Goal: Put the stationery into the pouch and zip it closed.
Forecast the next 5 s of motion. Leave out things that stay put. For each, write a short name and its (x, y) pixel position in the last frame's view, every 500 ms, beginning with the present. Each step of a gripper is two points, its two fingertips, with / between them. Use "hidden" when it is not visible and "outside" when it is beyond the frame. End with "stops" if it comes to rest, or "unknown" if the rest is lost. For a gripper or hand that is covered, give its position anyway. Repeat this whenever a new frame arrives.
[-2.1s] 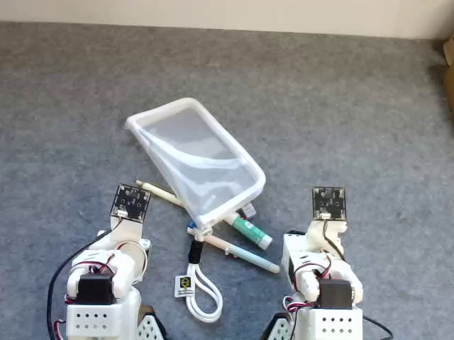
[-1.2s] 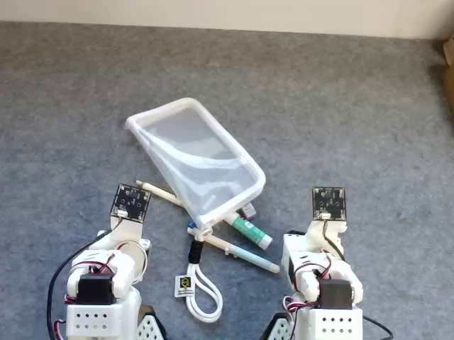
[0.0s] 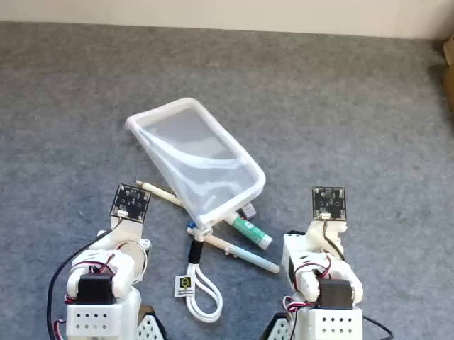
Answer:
left gripper: (128, 251)/(136, 252) (128, 251)/(136, 252) (129, 246)/(137, 247) (129, 241)/(137, 243) (128, 236)/(135, 237) (125, 235)/(133, 236) (123, 234)/(131, 235) stops
right gripper: (287, 234)/(293, 231) (287, 234)/(293, 231) (287, 234)/(293, 231) (287, 234)/(293, 231) (287, 234)/(293, 231) (276, 228)/(281, 220) (260, 224)/(267, 211) (214, 239)/(236, 224) (187, 251)/(216, 239) (187, 255)/(213, 247) (191, 255)/(202, 251)

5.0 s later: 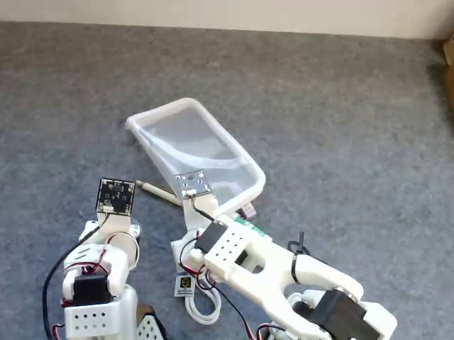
translucent white zipper pouch: (196, 161) (194, 161) (192, 164) (193, 164) (195, 161) (195, 161) (194, 159) (192, 155) (193, 156) (191, 154) (184, 150)
left gripper: (123, 232)/(131, 233) (123, 232)/(131, 233) (123, 224)/(135, 225) (122, 209)/(157, 212) (125, 204)/(186, 214) (133, 205)/(194, 221) (137, 202)/(194, 220) (130, 200)/(189, 212) (133, 200)/(191, 214) (132, 199)/(185, 210) (126, 198)/(154, 197)
right gripper: (191, 255)/(202, 251) (192, 246)/(203, 242) (190, 242)/(201, 236) (192, 236)/(202, 228) (196, 227)/(207, 218) (196, 227)/(207, 218) (197, 227)/(207, 219) (199, 230)/(208, 222) (196, 235)/(205, 228) (195, 235)/(204, 228) (199, 234)/(207, 226)

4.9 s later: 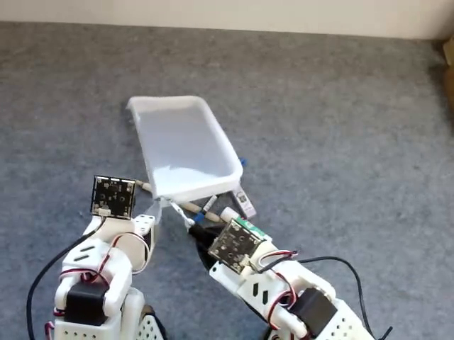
translucent white zipper pouch: (184, 149) (184, 154) (178, 155) (175, 155) (175, 155) (175, 156) (175, 156) (175, 156) (175, 154) (174, 151) (172, 151)
left gripper: (128, 198)/(160, 198) (121, 195)/(131, 193) (116, 193)/(124, 191) stops
right gripper: (196, 235)/(204, 227) (210, 227)/(219, 219) (234, 214)/(243, 208) (225, 224)/(240, 208) (198, 243)/(219, 216) (189, 238)/(209, 220) (184, 234)/(198, 222) (185, 228)/(194, 221) (207, 215)/(216, 207) (231, 204)/(239, 196) (231, 205)/(239, 198)

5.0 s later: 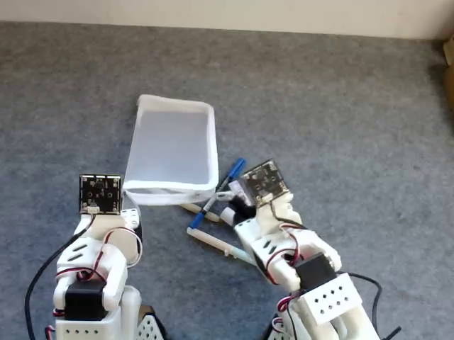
translucent white zipper pouch: (172, 151) (179, 154) (175, 160) (167, 163) (156, 165) (148, 166) (141, 167) (134, 169) (132, 170) stops
left gripper: (118, 193)/(125, 191) (121, 195)/(160, 196) (118, 196)/(133, 196) (112, 195)/(119, 195) (104, 194)/(112, 194) (95, 186)/(103, 186) (83, 175)/(91, 175) (76, 175)/(84, 175) stops
right gripper: (231, 205)/(239, 198) (215, 216)/(225, 202) (215, 224)/(227, 208) (225, 224)/(237, 209) (241, 219)/(250, 208) (249, 217)/(262, 205) (240, 212)/(263, 198) (230, 202)/(256, 192) (227, 202)/(253, 193) (229, 203)/(249, 195) (232, 196)/(248, 190)

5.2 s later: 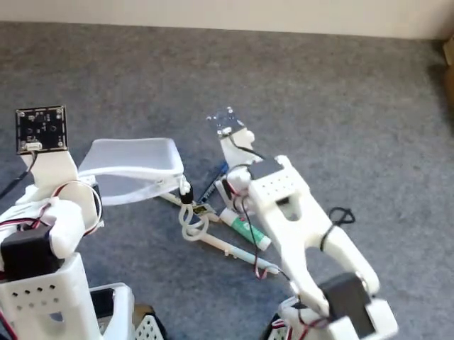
translucent white zipper pouch: (130, 169) (129, 168) (129, 161) (130, 155) (134, 153) stops
eraser in lavender sleeve: hidden (241, 182) (221, 181) (186, 172) (154, 157) (145, 151) (139, 147) (132, 143) (129, 141) hidden (123, 153)
left gripper: (73, 176)/(81, 175) (72, 169)/(80, 168) (73, 156)/(81, 155) (75, 146)/(83, 145) (79, 144)/(87, 144) stops
right gripper: (232, 191)/(248, 185) (231, 180)/(248, 174) (207, 174)/(224, 166) (170, 166)/(188, 154) (139, 156)/(157, 138) (130, 150)/(149, 133) (125, 146)/(143, 130) (120, 142)/(136, 126) (117, 140)/(133, 123) (122, 143)/(140, 125) (131, 150)/(149, 131)

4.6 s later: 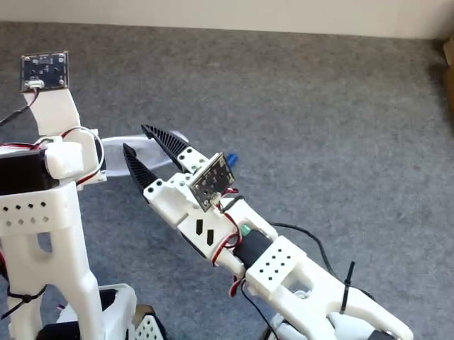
green and white glue stick: (245, 229) (245, 229) hidden hidden hidden hidden hidden (245, 229) (244, 232) (244, 236) (245, 243)
right gripper: (123, 144)/(142, 125) (133, 152)/(151, 132) (164, 178)/(182, 160) (191, 202)/(209, 184) (201, 214)/(221, 197) (211, 222)/(230, 206) (219, 226)/(237, 210) (227, 230)/(245, 215) (229, 235)/(246, 220) (232, 241)/(249, 226) (237, 252)/(253, 237)

